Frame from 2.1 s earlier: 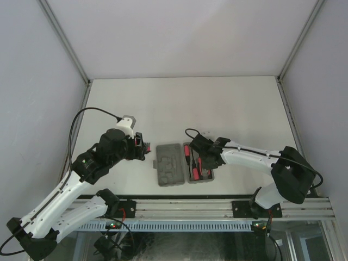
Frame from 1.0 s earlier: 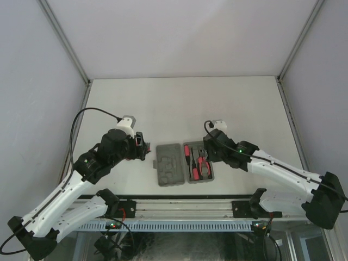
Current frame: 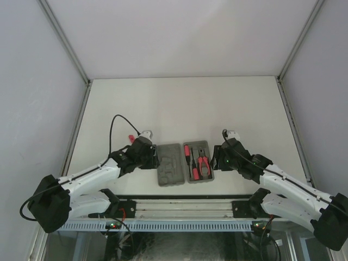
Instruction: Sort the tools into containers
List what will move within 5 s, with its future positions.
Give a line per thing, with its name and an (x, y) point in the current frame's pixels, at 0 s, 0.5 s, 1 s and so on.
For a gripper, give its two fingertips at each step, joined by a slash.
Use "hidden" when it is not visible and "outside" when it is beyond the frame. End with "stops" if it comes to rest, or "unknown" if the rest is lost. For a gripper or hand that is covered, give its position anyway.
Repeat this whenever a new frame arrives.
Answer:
robot's left gripper: (152, 163)/(159, 163) (157, 164)/(158, 164) (161, 161)/(161, 161) (157, 158)/(158, 158) (161, 159)/(163, 159) (147, 155)/(153, 152) (127, 149)/(136, 144) (124, 140)/(133, 134) (125, 143)/(134, 137) (126, 142)/(134, 136) (128, 143)/(136, 139)
robot's right gripper: (211, 163)/(221, 163) (211, 163)/(221, 162) (212, 160)/(225, 161) (213, 160)/(226, 162) (214, 158)/(229, 161) (213, 158)/(230, 161) (215, 157)/(232, 160) (216, 156)/(233, 160) stops

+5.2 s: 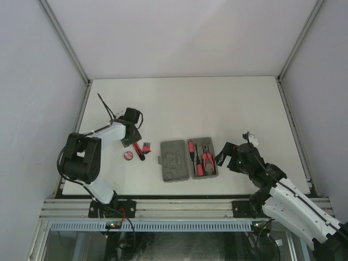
red and black utility knife: (137, 148) (137, 148) (138, 146) (148, 144) (158, 146) (164, 149) (170, 152) (173, 152) (180, 149) (183, 146) (178, 154)
robot's left gripper: (129, 144)/(136, 141) (132, 143)/(136, 141) (133, 141)/(136, 140) (138, 131)/(142, 129) (159, 139)/(162, 138) (169, 145)/(172, 144) (171, 145)/(174, 145) (170, 145)/(174, 144) (161, 137)/(170, 136) (159, 128)/(166, 132) (178, 135)/(181, 143)
robot's right gripper: (216, 158)/(233, 163) (216, 158)/(233, 163) (216, 158)/(232, 163) (212, 156)/(226, 159) (186, 167)/(198, 162) (174, 166)/(183, 163) (171, 168)/(176, 166) (172, 168)/(173, 168) (181, 161)/(181, 160) (185, 162)/(185, 161) (179, 171)/(178, 170)

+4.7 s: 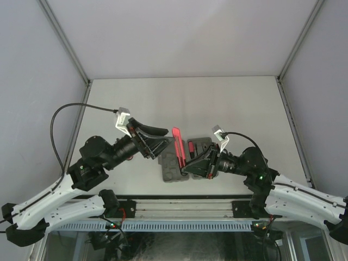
red and black utility knife: (180, 151) (177, 156) (174, 156) (170, 154) (166, 151) (166, 151) (168, 151) (176, 149) (187, 148) stops
robot's left gripper: (169, 131)/(175, 138) (178, 137)/(179, 143) (178, 140)/(178, 140) (171, 136)/(171, 136) (165, 131)/(165, 131) (165, 133)/(165, 133) (164, 134)/(168, 134) (151, 134)/(160, 134) (146, 147)/(156, 146) (153, 157)/(161, 156) (154, 161)/(160, 160)
robot's right gripper: (182, 167)/(182, 166) (179, 172)/(179, 171) (180, 173)/(180, 170) (183, 169)/(186, 158) (171, 162)/(180, 152) (163, 164)/(171, 156) (167, 164)/(170, 160) (175, 161)/(179, 159) (185, 160)/(189, 159) stops

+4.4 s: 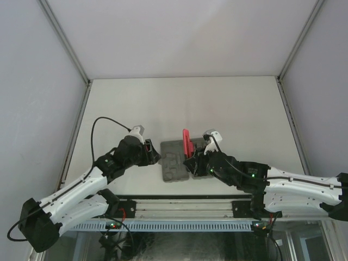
red and black utility knife: (187, 148) (187, 149) (187, 149) (186, 150) (185, 151) (185, 151) (184, 151) (183, 151) (182, 152) (179, 158) (179, 161)
robot's left gripper: (151, 157)/(160, 156) (154, 161)/(160, 160) (160, 161)/(160, 161) (156, 157)/(156, 157) (155, 162)/(155, 162) (157, 162)/(157, 162) (157, 162)/(157, 162) (154, 164)/(154, 164) (156, 167)/(156, 167) (153, 168)/(155, 166) (153, 169)/(155, 168)
robot's right gripper: (185, 160)/(189, 159) (185, 161)/(189, 160) (185, 161)/(189, 160) (185, 162)/(189, 161) (184, 163)/(188, 162) (184, 163)/(187, 162) (182, 164)/(186, 163) (182, 164)/(186, 163) (182, 165)/(186, 164) (178, 167)/(182, 166) (181, 170)/(185, 169)

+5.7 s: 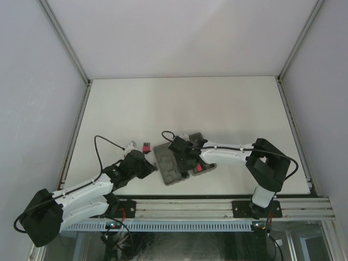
robot's right gripper: (181, 170)/(185, 169) (179, 170)/(186, 168) (179, 170)/(186, 167) (179, 172)/(186, 169) (182, 173)/(186, 172) (185, 178)/(188, 177) (183, 173)/(185, 172) (183, 170)/(185, 169) (179, 159)/(181, 159) stops

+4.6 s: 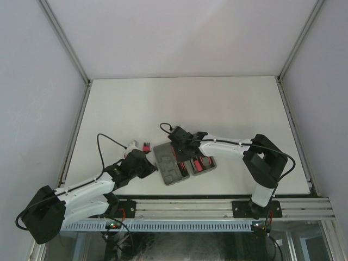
robot's left gripper: (156, 168)/(156, 168) (156, 168)/(156, 168) (156, 168)/(156, 168) (156, 168)/(156, 168) (158, 166)/(158, 166) (160, 162)/(160, 162) (150, 152)/(155, 151) (121, 152)/(130, 147) (119, 159)/(131, 153) (122, 159)/(132, 154) (124, 157)/(131, 154)
robot's right gripper: (179, 160)/(180, 159) (179, 159)/(180, 159) (179, 161)/(179, 161) (180, 164)/(180, 163) (177, 165)/(184, 162) (194, 168)/(202, 165) (200, 167)/(208, 165) (201, 168)/(209, 166) (199, 170)/(207, 168) stops

